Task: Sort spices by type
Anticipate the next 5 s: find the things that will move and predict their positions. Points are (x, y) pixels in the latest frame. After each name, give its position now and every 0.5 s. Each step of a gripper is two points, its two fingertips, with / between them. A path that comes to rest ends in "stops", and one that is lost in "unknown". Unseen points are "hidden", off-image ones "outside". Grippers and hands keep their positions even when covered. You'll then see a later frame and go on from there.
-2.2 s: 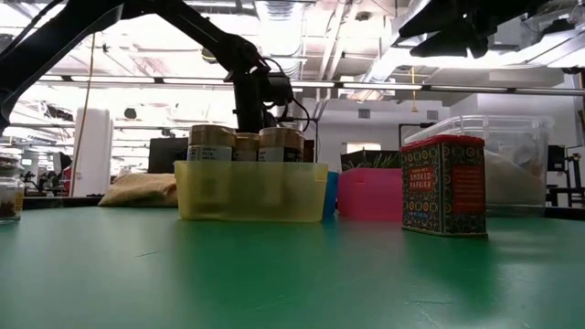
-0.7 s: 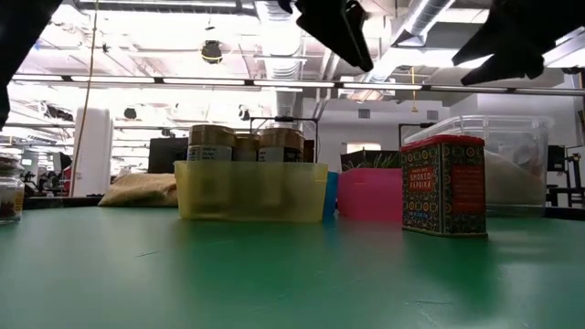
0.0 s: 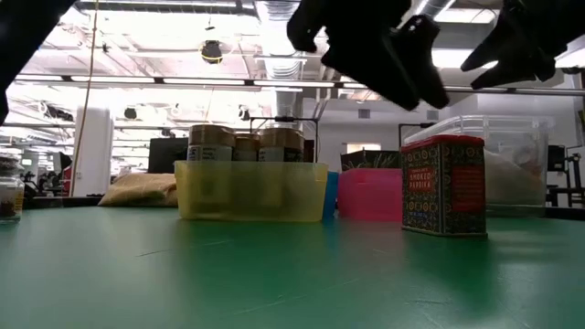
smoked paprika tin: (443, 186) (442, 186) (440, 186) (427, 186) (424, 185) (419, 185) (407, 184) (382, 103) (325, 109) hidden hidden
robot's left gripper: (443, 107)/(415, 109) (467, 121)/(442, 129) (461, 157)/(432, 167) (442, 145)/(415, 151) (436, 152)/(412, 155) (425, 159)/(398, 156) (420, 182)/(403, 185) (389, 94)/(383, 91) (318, 112)/(328, 113) (280, 135)/(294, 134) (279, 146)/(295, 146)
robot's right gripper: (460, 67)/(470, 86) (457, 62)/(468, 82) (457, 62)/(469, 82) (457, 60)/(467, 81) (455, 57)/(466, 78) (455, 57)/(466, 78) (455, 56)/(466, 78) (455, 56)/(466, 78) (454, 53)/(464, 76) (453, 52)/(463, 74) (452, 47)/(461, 71)

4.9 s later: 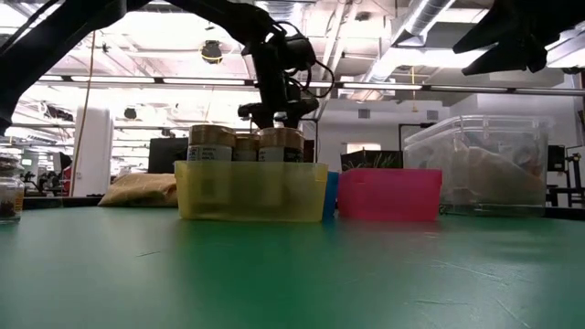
robot's left gripper: (278, 146)/(293, 146) (277, 163)/(294, 164) (270, 169)/(290, 171) (277, 158)/(299, 162) (375, 116)/(383, 118) (441, 88)/(433, 77) (438, 135)/(430, 142) (384, 83)/(372, 81) (372, 77)/(355, 76) (368, 97)/(357, 102) (374, 90)/(368, 91)
robot's right gripper: (452, 49)/(462, 72) (454, 45)/(461, 69) (456, 42)/(462, 67) (456, 42)/(462, 66) (467, 37)/(469, 62) (469, 31)/(471, 61) (558, 42)/(551, 75) outside outside outside outside

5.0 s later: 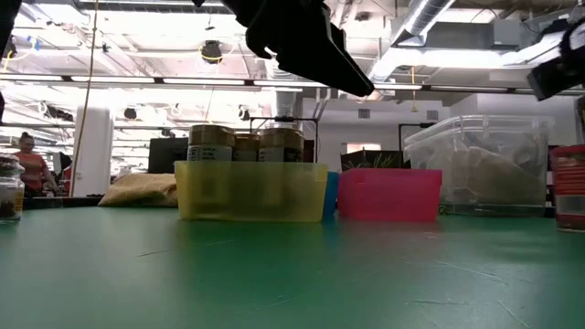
smoked paprika tin: (580, 188) (473, 187) (447, 187) (441, 187) (441, 187) (441, 187) (441, 187) (441, 187) (436, 170) (423, 93) (362, 127)
robot's left gripper: (374, 90)/(368, 91) (385, 81)/(394, 66) (405, 91)/(432, 69) (427, 145)/(464, 137) (429, 154)/(467, 138) (431, 148)/(470, 139) (427, 153)/(467, 141) (430, 182)/(468, 178) (437, 160)/(455, 154) (426, 89)/(437, 80) (361, 122)/(371, 123)
robot's right gripper: outside (502, 171)/(496, 176) (503, 162)/(494, 157) (517, 135)/(511, 133) (529, 131)/(522, 132) (545, 136)/(530, 132) (546, 137)/(529, 134) (544, 136)/(528, 134) (542, 135)/(528, 134) (561, 130)/(545, 133) (520, 132)/(512, 133)

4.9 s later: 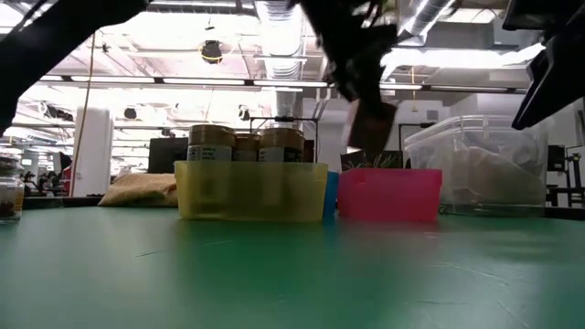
smoked paprika tin: (369, 125) (333, 133) (320, 145) hidden hidden hidden hidden hidden hidden hidden hidden
robot's left gripper: (372, 117)/(381, 117) (334, 127)/(346, 130) (320, 140)/(334, 143) (307, 157)/(325, 158) (294, 166)/(315, 168) (314, 125)/(332, 130) (364, 111)/(370, 117) (371, 74)/(370, 76) (369, 83)/(363, 85) (337, 61)/(334, 58) (325, 40)/(322, 33)
robot's right gripper: (522, 126)/(513, 129) (505, 133)/(503, 136) (528, 119)/(513, 123) (540, 117)/(521, 124) (542, 116)/(522, 123) (558, 115)/(536, 127) outside outside outside outside outside

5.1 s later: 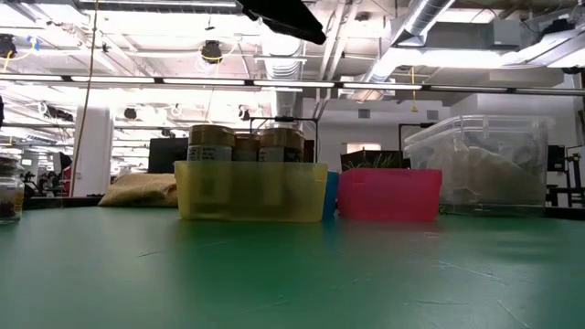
smoked paprika tin: hidden hidden hidden hidden (555, 186) (500, 186) (459, 186) (459, 186) (458, 186) stops
robot's left gripper: (326, 39)/(322, 30) (336, 47)/(328, 30) (351, 63)/(342, 52) (363, 76)/(354, 66) (341, 90)/(332, 81) (332, 83)/(330, 69) (352, 73)/(357, 49) (438, 110)/(471, 85) (447, 146)/(491, 133) (445, 153)/(492, 132) (444, 151)/(492, 135)
robot's right gripper: outside outside outside outside outside (510, 223)/(525, 211) (546, 172)/(550, 167) (524, 117)/(535, 114) (545, 83)/(556, 85) (487, 49)/(503, 60) (494, 54)/(508, 62)

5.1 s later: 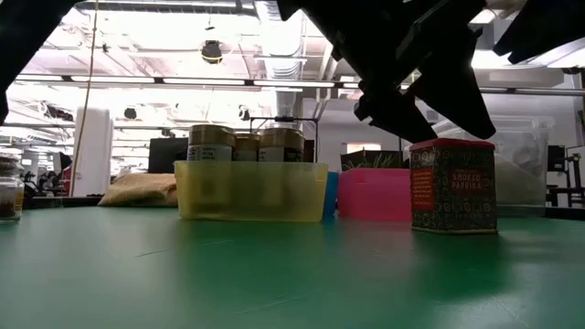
smoked paprika tin: (453, 186) (453, 186) (450, 186) (431, 162) (384, 93) (334, 96) (305, 110) hidden hidden hidden hidden
robot's left gripper: (442, 150)/(490, 136) (435, 158)/(483, 153) (435, 187)/(473, 189) (444, 176)/(463, 174) (408, 56)/(422, 41) (328, 99)/(340, 98) (306, 108)/(312, 107) (309, 141)/(312, 142) (304, 161)/(304, 163) (299, 164)/(299, 165) (301, 160)/(302, 162)
robot's right gripper: (494, 54)/(508, 63) (517, 65)/(530, 72) (531, 68)/(543, 77) (546, 70)/(549, 80) (583, 55)/outside (509, 74)/(524, 82) (493, 73)/(507, 77) (484, 73)/(498, 78) stops

